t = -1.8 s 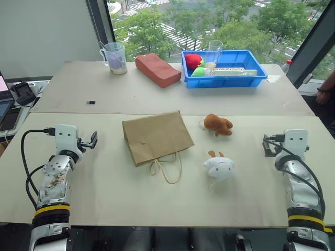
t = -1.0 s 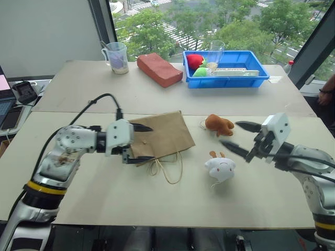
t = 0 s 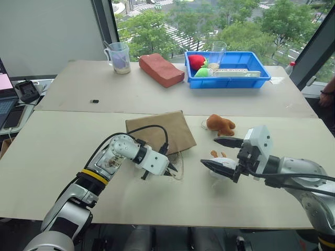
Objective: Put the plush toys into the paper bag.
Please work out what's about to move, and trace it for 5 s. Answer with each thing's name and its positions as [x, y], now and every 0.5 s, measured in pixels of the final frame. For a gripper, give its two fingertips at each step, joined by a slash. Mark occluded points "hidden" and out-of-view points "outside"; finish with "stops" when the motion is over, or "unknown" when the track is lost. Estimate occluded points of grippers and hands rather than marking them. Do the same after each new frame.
brown paper bag: [160, 138] [161, 134] [160, 133] [158, 132] [154, 126] [151, 119] [148, 122] [149, 122] [150, 122] [148, 124] [148, 124]
white plush toy: [221, 167] [221, 167] hidden hidden [218, 166] [217, 166] hidden [220, 167] [219, 167] [209, 156] [184, 137]
left gripper: [173, 176]/[178, 172] [176, 145]/[177, 142] [177, 134]/[177, 132] [177, 129]/[177, 127] [172, 91]/[172, 89] [163, 60]/[162, 58] [160, 70]/[159, 67] [162, 94]/[161, 91] [161, 102]/[160, 100] [160, 105]/[159, 102] [162, 101]/[161, 99]
right gripper: [200, 160]/[213, 139] [196, 163]/[209, 144] [181, 152]/[190, 140] [163, 138]/[166, 134] [165, 142]/[167, 140] [162, 142]/[165, 140] [161, 140]/[164, 138] [180, 142]/[189, 131] [205, 161]/[217, 145] [206, 159]/[214, 150] [184, 140]/[188, 136]

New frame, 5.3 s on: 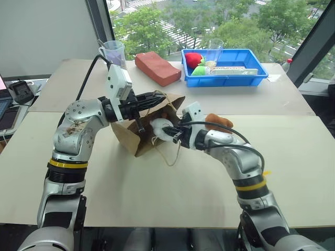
white plush toy: [163, 128] [151, 123] [150, 123] [148, 126] [147, 124] [148, 125] [148, 123] [150, 124] [150, 126] [149, 127] [152, 125]
brown plush toy: [218, 124] [216, 123] [215, 123] [213, 122] [213, 122] [164, 132] [143, 128] [143, 134] [146, 138] [147, 140] [150, 138]
right gripper: [162, 129]/[165, 125] [155, 129]/[163, 121] [182, 132]/[195, 118] [209, 128]/[220, 118] [211, 127]/[214, 123] [168, 138]/[171, 133] [146, 132]/[149, 128] [142, 140]/[151, 124] [151, 153]/[161, 133] [167, 167]/[175, 149] [167, 166]/[173, 158]

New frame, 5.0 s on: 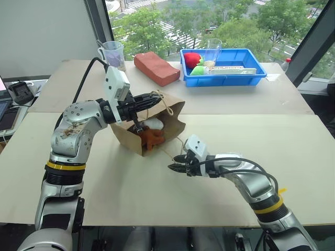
brown paper bag: [148, 123] [151, 128] [163, 129] [168, 132] [171, 133] [172, 134] stops
brown plush toy: [150, 138] [165, 120] hidden hidden hidden hidden [163, 134] [163, 134] [163, 134] hidden hidden
left gripper: [163, 98]/[162, 95] [173, 78]/[172, 76] [175, 83]/[174, 81] [177, 94]/[176, 91] [164, 113]/[158, 101] [137, 138]/[127, 116] [142, 145]/[133, 122] [146, 148]/[137, 125] [146, 146]/[137, 124] [149, 141]/[138, 121] [159, 142]/[147, 123]
right gripper: [167, 166]/[173, 158] [177, 119]/[179, 117] [169, 116]/[170, 113] [160, 116]/[162, 113] [162, 121]/[166, 112] [174, 131]/[182, 105] [179, 133]/[183, 105] [181, 138]/[184, 109] [182, 139]/[184, 110] [181, 137]/[184, 107] [177, 136]/[180, 105]

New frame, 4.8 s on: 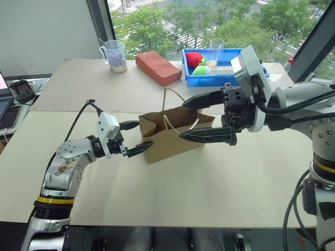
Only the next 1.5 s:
brown paper bag: [174, 133] [175, 134] [182, 140] [188, 146]
left gripper: [154, 142]/[143, 122] [165, 143]/[152, 124] [167, 143]/[159, 132] [169, 144]/[166, 140]
right gripper: [178, 135]/[182, 105] [175, 136]/[177, 106] [192, 128]/[195, 98] [209, 120]/[213, 91]

